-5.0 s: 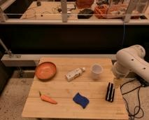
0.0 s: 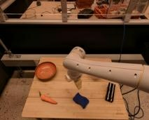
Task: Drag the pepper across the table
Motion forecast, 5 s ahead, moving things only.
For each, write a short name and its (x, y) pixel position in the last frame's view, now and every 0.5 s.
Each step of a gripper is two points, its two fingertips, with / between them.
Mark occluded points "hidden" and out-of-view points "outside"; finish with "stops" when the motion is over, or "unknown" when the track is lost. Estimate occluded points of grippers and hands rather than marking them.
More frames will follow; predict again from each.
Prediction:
robot's right gripper: (79, 87)/(68, 74) (75, 88)/(63, 76) (70, 89)/(58, 78) (65, 92)/(52, 82) (62, 94)/(49, 84) (60, 95)/(46, 87) (59, 96)/(44, 89) (58, 97)/(43, 91) (57, 99)/(42, 93) (56, 99)/(44, 94) (55, 99)/(46, 96)

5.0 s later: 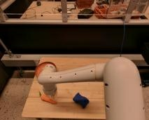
robot's right gripper: (55, 99)/(46, 96) (53, 97)/(51, 97) (55, 99)/(47, 96) (54, 98)/(52, 97) (55, 99)/(49, 97) (53, 98)/(51, 98) stops

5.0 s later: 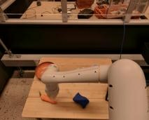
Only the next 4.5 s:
robot's right gripper: (53, 99)/(51, 98) (52, 99)/(51, 99) (52, 99)/(51, 99) (52, 99)/(51, 99) (52, 99)/(50, 99) (51, 99)/(50, 99) (52, 99)/(50, 99) (51, 99)/(50, 99) (51, 99)/(50, 99) (54, 99)/(45, 99)

